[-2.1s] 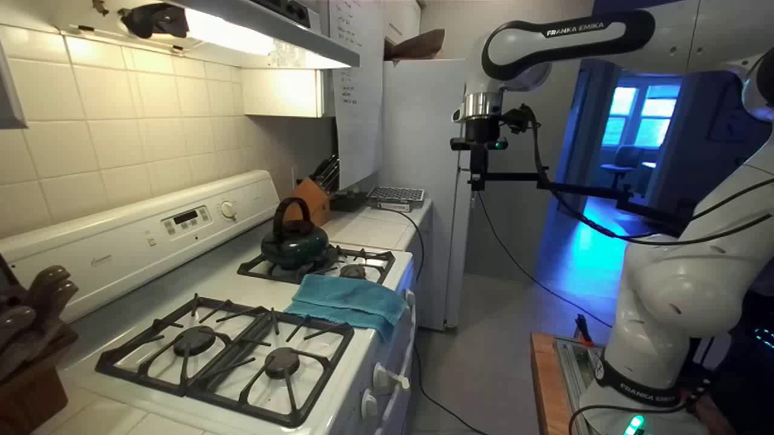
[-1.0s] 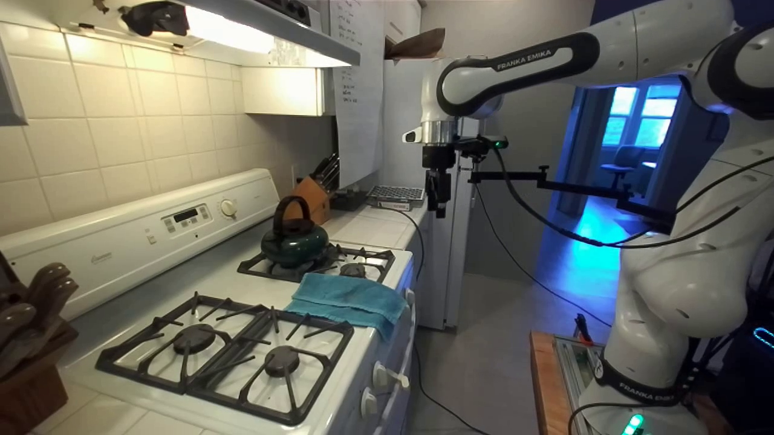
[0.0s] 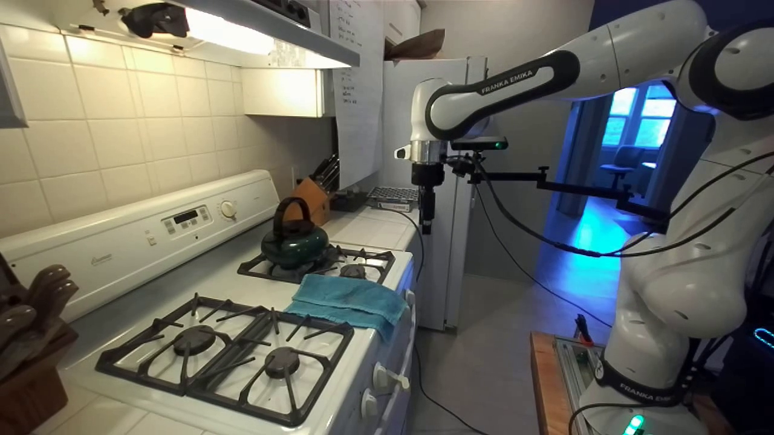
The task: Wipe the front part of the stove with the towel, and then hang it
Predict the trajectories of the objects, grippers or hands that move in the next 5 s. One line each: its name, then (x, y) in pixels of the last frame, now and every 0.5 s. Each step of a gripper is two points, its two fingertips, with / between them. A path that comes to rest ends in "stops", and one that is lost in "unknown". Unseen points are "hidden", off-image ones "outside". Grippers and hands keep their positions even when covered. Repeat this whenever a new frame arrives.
blue towel: (348, 302) (348, 302) (348, 302) (348, 302) (348, 302) (348, 302) (348, 302) (347, 301) (347, 300) (355, 302) (371, 304)
gripper: (424, 224)/(426, 234) (418, 251)/(407, 263) (412, 258)/(392, 264) (406, 270)/(386, 270) (412, 285)/(394, 290) (414, 290)/(401, 302) (403, 292)/(391, 306) (397, 296)/(386, 309) (391, 301)/(386, 305) (392, 305)/(391, 306) (404, 294)/(403, 295)

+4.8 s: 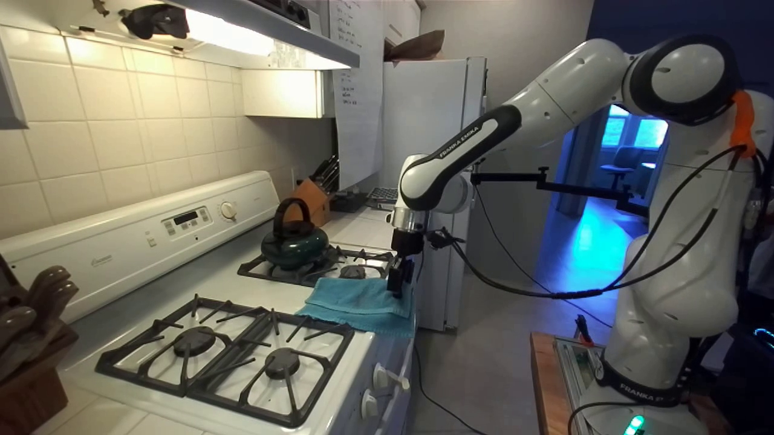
blue towel: (363, 306) (383, 302) (403, 302) (412, 298) (422, 294) (427, 293) (433, 292) (434, 294) (426, 302) (418, 309) (415, 313)
gripper: (398, 300)/(397, 301) (415, 289)/(413, 289) (433, 285)/(432, 286) (443, 275)/(442, 276) (447, 269)/(446, 269) (448, 265)/(447, 266) (448, 262)/(447, 263) (442, 266)/(441, 266) (433, 276)/(431, 277) (427, 283)/(425, 284) (421, 287)/(421, 288)

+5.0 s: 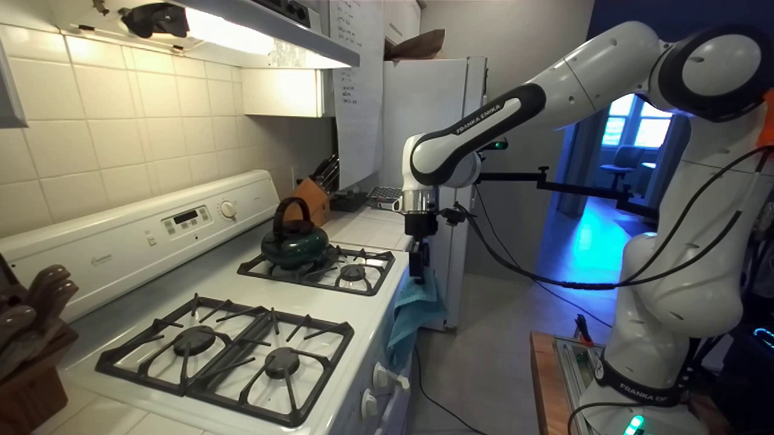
blue towel: (415, 313) (412, 317) (408, 321) (403, 322) (399, 324) (397, 326) (397, 326) (396, 326) (394, 327) stops
gripper: (421, 287)/(421, 288) (418, 291)/(417, 292) (414, 296)/(413, 297) (406, 297)/(406, 299) (402, 301)/(402, 303) (397, 302)/(397, 304) (396, 302)/(396, 304) (394, 303)/(394, 305) (387, 308)/(387, 310) (391, 312)/(391, 313) (390, 313)/(389, 315)

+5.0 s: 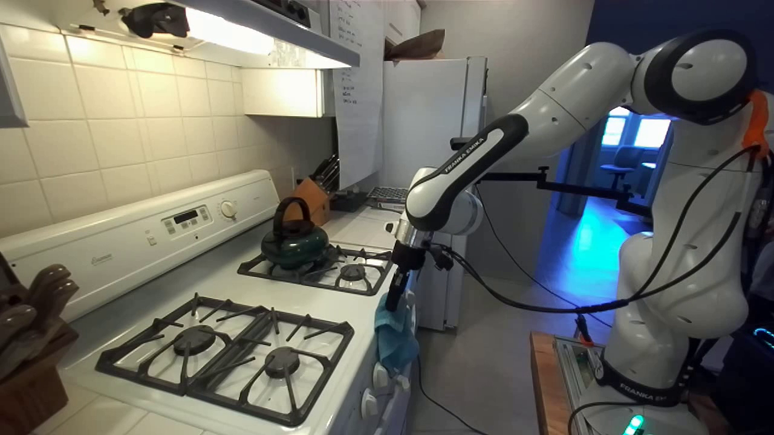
blue towel: (395, 334) (401, 339) (410, 343) (415, 346) (419, 348) (413, 348) (416, 351) (419, 353) (420, 354) (417, 353) (414, 352)
gripper: (390, 313)/(389, 315) (401, 322)/(401, 324) (415, 330)/(415, 331) (431, 335)/(430, 336) (430, 335)/(430, 336) (417, 333)/(417, 335) (424, 343)/(424, 345) (430, 341)/(430, 343) (423, 333)/(424, 335) (419, 337)/(419, 339) (419, 338)/(419, 340)

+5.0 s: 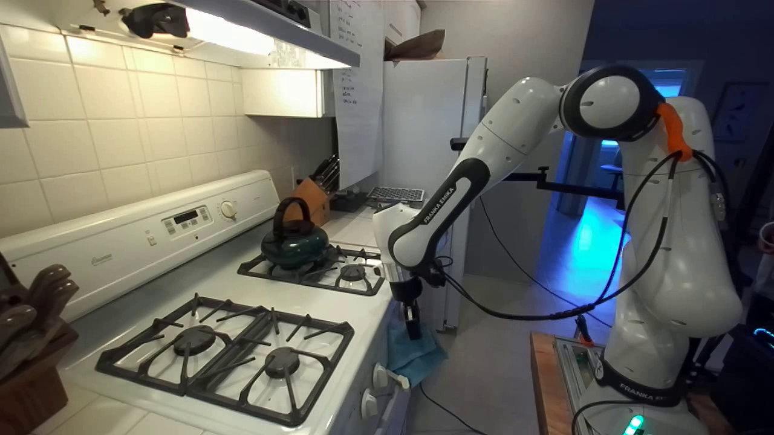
blue towel: (414, 352) (409, 349) (409, 350) (410, 352) (410, 350) (406, 342) (402, 334) (401, 341) stops
gripper: (419, 338)/(419, 340) (412, 330)/(412, 333) (407, 333)/(407, 336) (413, 341)/(413, 344) (413, 333)/(412, 335) (405, 315)/(404, 317) (402, 314)/(401, 316) (398, 325)/(397, 327) stops

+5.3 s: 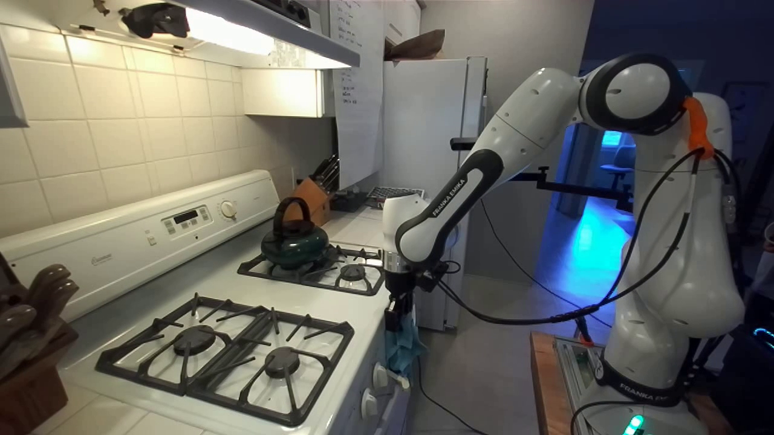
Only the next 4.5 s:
blue towel: (402, 346) (403, 348) (404, 350) (405, 351) (409, 353) (420, 355) (428, 357) (431, 360) (411, 380) (403, 389)
gripper: (400, 331)/(399, 333) (401, 333)/(400, 335) (404, 337)/(403, 340) (404, 336)/(402, 339) (410, 339)/(409, 342) (427, 342)/(426, 345) (436, 339)/(435, 342) (440, 339)/(439, 341) (442, 333)/(442, 344) (437, 322)/(436, 342)

